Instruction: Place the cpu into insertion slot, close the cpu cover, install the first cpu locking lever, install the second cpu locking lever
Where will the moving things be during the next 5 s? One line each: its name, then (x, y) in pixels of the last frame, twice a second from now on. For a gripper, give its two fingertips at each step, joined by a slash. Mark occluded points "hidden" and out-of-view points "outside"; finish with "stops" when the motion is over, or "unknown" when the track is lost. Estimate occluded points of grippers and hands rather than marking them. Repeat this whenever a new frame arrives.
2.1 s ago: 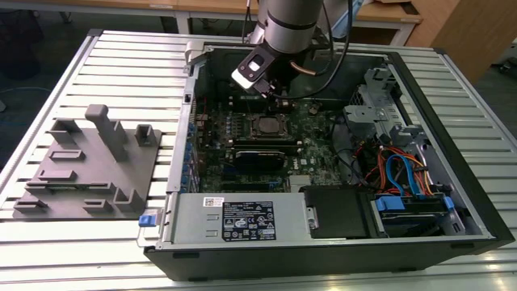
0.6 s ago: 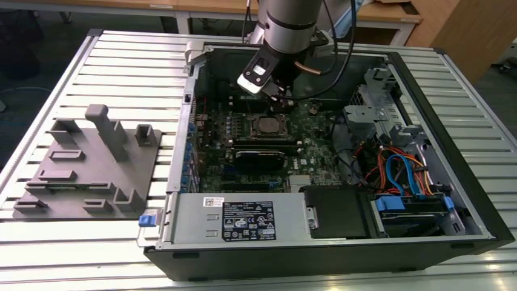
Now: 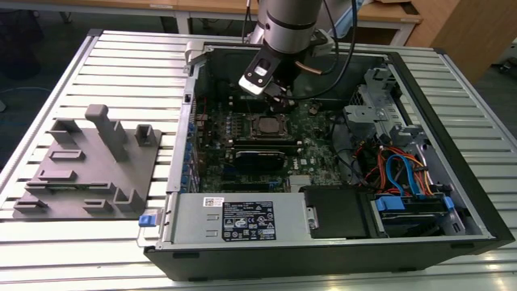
gripper: (270, 120)/(270, 120) (268, 120)/(268, 120) (267, 120)/(267, 120) (267, 121)/(266, 120) (267, 121)/(266, 120) (267, 121)/(266, 120) (266, 121)/(266, 121) (265, 121)/(265, 121) (259, 121)/(259, 121) stops

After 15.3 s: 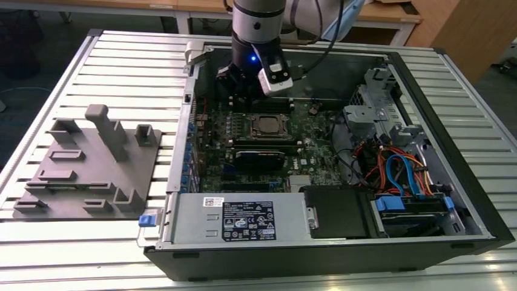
gripper: (248, 116)/(248, 116) (247, 116)/(247, 116) (242, 116)/(242, 116) (241, 114)/(241, 114) (241, 112)/(240, 112) (240, 109)/(240, 109) (240, 108)/(240, 108) stops

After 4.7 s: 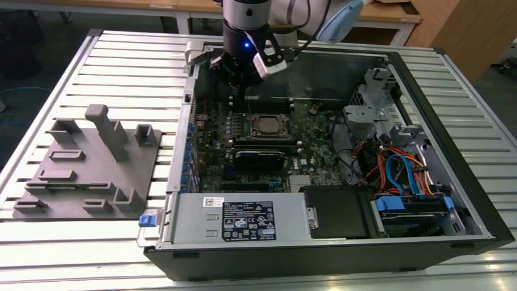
thin metal cpu locking lever: (247, 102) (248, 102) (250, 101) (251, 101) (253, 101) (257, 103) (264, 107) stops
gripper: (241, 104)/(241, 104) (242, 104)/(242, 104) (244, 104)/(244, 104) (246, 105)/(245, 105) (248, 105)/(248, 105) (252, 105)/(252, 105) (253, 105)/(253, 105) (253, 105)/(253, 105) (253, 107)/(253, 107) (256, 108)/(256, 108) (259, 110)/(259, 110)

